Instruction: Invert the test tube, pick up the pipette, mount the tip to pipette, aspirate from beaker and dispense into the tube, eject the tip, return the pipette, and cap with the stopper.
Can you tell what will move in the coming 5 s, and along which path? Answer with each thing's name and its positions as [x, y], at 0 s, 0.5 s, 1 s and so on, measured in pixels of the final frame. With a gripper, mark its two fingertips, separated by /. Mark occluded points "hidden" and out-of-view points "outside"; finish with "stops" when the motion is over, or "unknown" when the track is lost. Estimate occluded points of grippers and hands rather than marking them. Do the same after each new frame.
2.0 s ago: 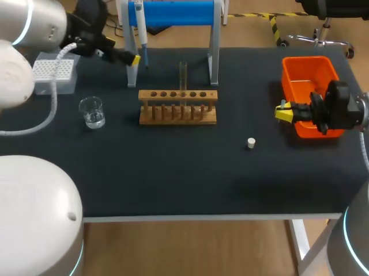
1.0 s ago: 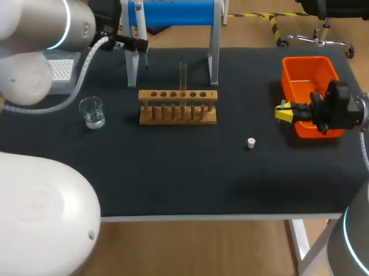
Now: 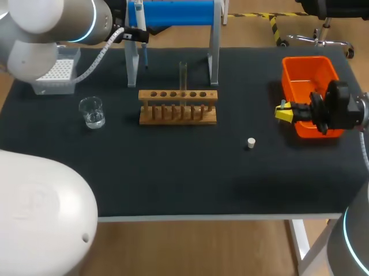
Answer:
robot's left gripper: [117, 33]/[145, 37] [117, 33]/[146, 37] [116, 31]/[144, 35] [118, 27]/[146, 29] [123, 27]/[151, 28] [125, 24]/[152, 23] [127, 20]/[153, 19] [131, 21]/[157, 20] stops

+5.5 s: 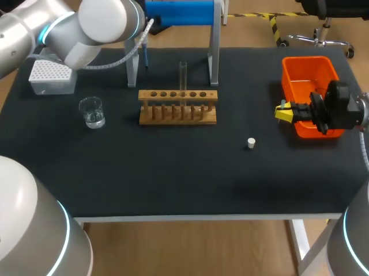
white and blue pipette: [141, 29] [141, 29] [142, 28] [143, 28] [145, 28] [145, 27] [146, 22] [146, 17] [145, 11] [141, 6] [131, 8]
robot's left gripper: [132, 21]/[155, 20] [132, 21]/[155, 19] [138, 20]/[150, 19] [133, 20]/[153, 19] [140, 21]/[147, 20] [140, 21]/[147, 21] [139, 18]/[146, 18] [137, 11]/[145, 10] [138, 2]/[145, 1] outside outside

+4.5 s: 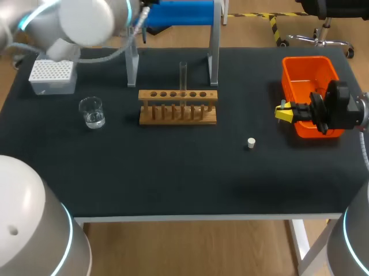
white and blue pipette: [141, 6] [132, 7] [126, 11] [122, 12] [125, 10] [138, 15] [153, 19] [162, 31] [165, 37] [165, 40] [165, 44]
robot's left gripper: outside outside [122, 2]/[128, 4] [122, 0]/[128, 3] outside [141, 0]/[143, 6] [158, 4]/[160, 9] [170, 13]/[171, 18] [175, 30]/[177, 35] [177, 33]/[178, 39] [173, 35]/[174, 42]

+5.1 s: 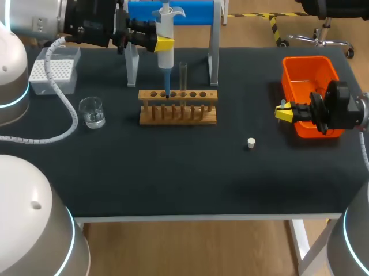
white and blue pipette: [165, 45] [165, 45] [165, 45] [165, 45] [165, 45] [165, 45] [166, 45] [168, 47] [171, 50] [172, 51] [173, 52]
translucent blue pipette tip: [281, 110] [281, 110] [281, 110] [261, 114] [232, 118] [208, 122] stops
robot's left gripper: [172, 35]/[173, 41] [172, 35]/[173, 42] [172, 35]/[173, 42] [172, 35]/[173, 42] [172, 35]/[173, 42] [172, 35]/[173, 42] [172, 35]/[173, 42] [174, 36]/[175, 43] [177, 40]/[179, 48] [180, 44]/[181, 51] [180, 44]/[181, 51]
robot's right gripper: [274, 113]/[273, 112] [274, 113]/[273, 112] [274, 113]/[273, 112] [256, 117]/[255, 116] [224, 122]/[224, 120] [199, 126]/[199, 125] stops

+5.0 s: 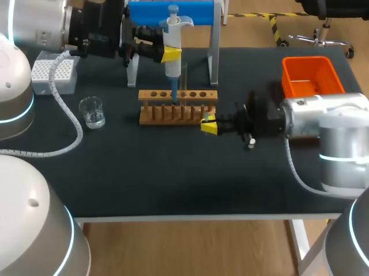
translucent blue pipette tip: [206, 122] [194, 119] [184, 116] [180, 115] [176, 114] [175, 113] stops
robot's right gripper: [199, 126]/[199, 125] [187, 122]/[187, 121] [176, 119]/[176, 117] [169, 116]/[169, 114] [167, 115]/[166, 114] stops

